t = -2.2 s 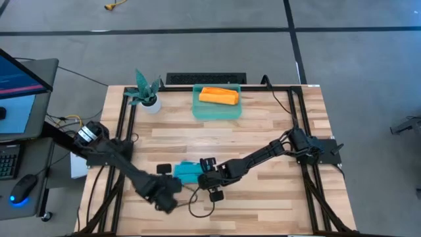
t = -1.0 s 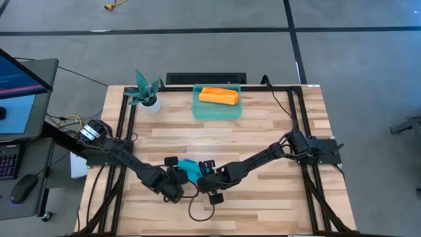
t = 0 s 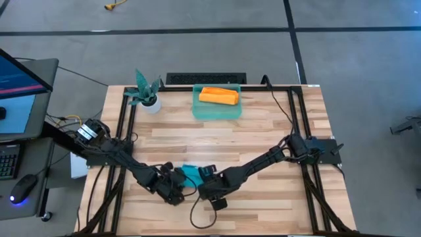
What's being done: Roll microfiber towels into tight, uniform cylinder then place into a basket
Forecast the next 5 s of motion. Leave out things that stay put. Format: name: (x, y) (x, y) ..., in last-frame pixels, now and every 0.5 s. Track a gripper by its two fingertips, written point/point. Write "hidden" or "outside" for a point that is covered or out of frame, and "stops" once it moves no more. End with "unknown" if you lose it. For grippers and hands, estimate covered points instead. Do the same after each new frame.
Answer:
turquoise microfiber towel: (195, 176) (196, 176) (196, 176) (196, 176) (196, 176) (196, 176) (194, 173) (193, 172) (191, 180) (192, 187) (193, 192)
robot's right gripper: (209, 195)/(207, 186) (221, 187)/(219, 179) (239, 166)/(239, 162) (221, 172)/(222, 167) (207, 193)/(206, 184) (205, 189)/(204, 178) (205, 183)/(205, 173) (205, 176)/(205, 176) (205, 186)/(205, 186) (206, 190)/(206, 189) (207, 195)/(207, 195)

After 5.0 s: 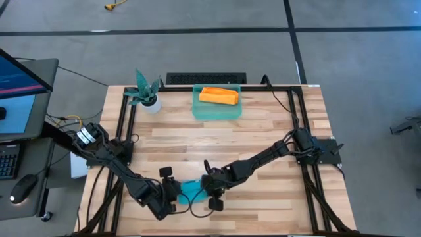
turquoise microfiber towel: (193, 192) (193, 199) (193, 199) (191, 198) (191, 197) (192, 195) (195, 194) (196, 196) (197, 199) stops
robot's left gripper: (181, 184)/(182, 190) (181, 188)/(181, 194) (180, 198)/(180, 204) (183, 203)/(182, 209) (184, 201)/(183, 208) (183, 193)/(183, 200) (185, 197)/(186, 197) (184, 206)/(184, 207) (183, 204)/(184, 204) stops
robot's right gripper: (207, 195)/(207, 195) (208, 202)/(208, 202) (205, 201)/(205, 201) (204, 199)/(204, 199) (204, 199)/(204, 199) (204, 200)/(204, 200) (208, 203)/(208, 203) (213, 212)/(213, 212) (211, 209)/(210, 207) (213, 206)/(212, 200) (207, 215)/(204, 210)

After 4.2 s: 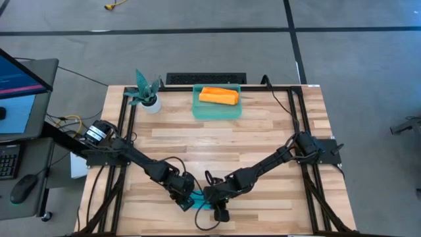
robot's left gripper: (183, 203)/(183, 204) (181, 203)/(181, 203) (181, 203)/(181, 203) (181, 203)/(181, 204) (180, 202)/(182, 205) (180, 201)/(182, 205) (184, 202)/(184, 208) (189, 210)/(188, 216) (188, 196)/(188, 202) (185, 190)/(186, 195) (182, 190)/(183, 193)
robot's right gripper: (211, 210)/(210, 206) (212, 207)/(210, 201) (204, 207)/(202, 202) (206, 203)/(205, 198) (207, 199)/(207, 195) (207, 198)/(207, 195) (207, 198)/(207, 195) (207, 198)/(207, 195) (207, 199)/(207, 196) (206, 199)/(205, 195) (205, 202)/(204, 194)

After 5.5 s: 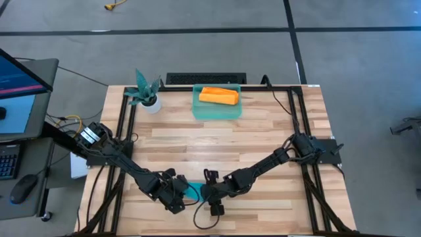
robot's right gripper: (205, 202)/(205, 193) (204, 205)/(202, 197) (206, 201)/(204, 194) (200, 205)/(198, 198) (203, 191)/(202, 186) (205, 192)/(205, 188) (216, 184)/(216, 180) (238, 168)/(239, 164) (227, 170)/(229, 166) (203, 189)/(204, 178) (201, 192)/(202, 181)

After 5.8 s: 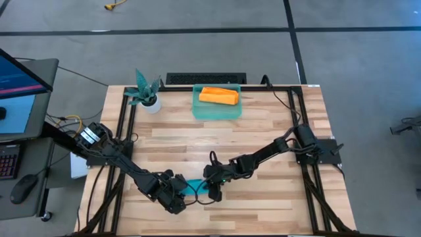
turquoise microfiber towel: (194, 187) (194, 186) (192, 187) (192, 187) (192, 187) (192, 187) (192, 187) (192, 187) (192, 187) (194, 185) (199, 169)
robot's left gripper: (182, 189)/(184, 195) (182, 186)/(186, 194) (179, 179)/(182, 188) (169, 177)/(173, 186) (162, 180)/(166, 188) (164, 182)/(167, 189) (174, 184)/(176, 192) (174, 184)/(178, 192) (177, 184)/(181, 192) (180, 187)/(180, 188) (187, 172)/(188, 173)
robot's right gripper: (205, 190)/(205, 185) (205, 189)/(205, 188) (206, 188)/(206, 188) (206, 188)/(206, 188) (206, 188)/(206, 188) (206, 188)/(206, 188) (206, 188)/(206, 188) (206, 188)/(206, 188) (206, 188)/(206, 188) (206, 187)/(206, 187) (210, 171)/(210, 171)

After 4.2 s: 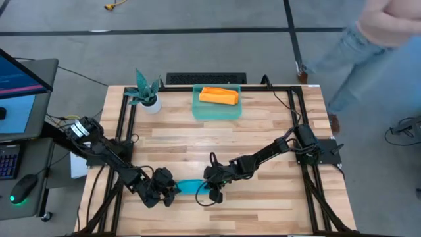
turquoise microfiber towel: (193, 187) (195, 184) (202, 159) (207, 128) (212, 109) (216, 101) (216, 105) (216, 108) (217, 111) (219, 113) (220, 113)
robot's left gripper: (178, 185)/(181, 191) (181, 185)/(181, 186) (190, 160)/(190, 160) (196, 127)/(197, 128) (202, 107)/(202, 107) (205, 98)/(205, 98) (203, 109)/(203, 109) (205, 106)/(206, 107) (198, 98)/(200, 104) (191, 91)/(193, 98) (183, 102)/(185, 109)
robot's right gripper: (206, 188)/(206, 188) (206, 185)/(206, 185) (210, 159)/(210, 159) (215, 132)/(215, 132) (221, 108)/(221, 108) (227, 99)/(227, 99) (227, 106)/(227, 106) (230, 108)/(230, 108) (232, 110)/(232, 109) (233, 114)/(236, 106) (235, 126)/(236, 116)

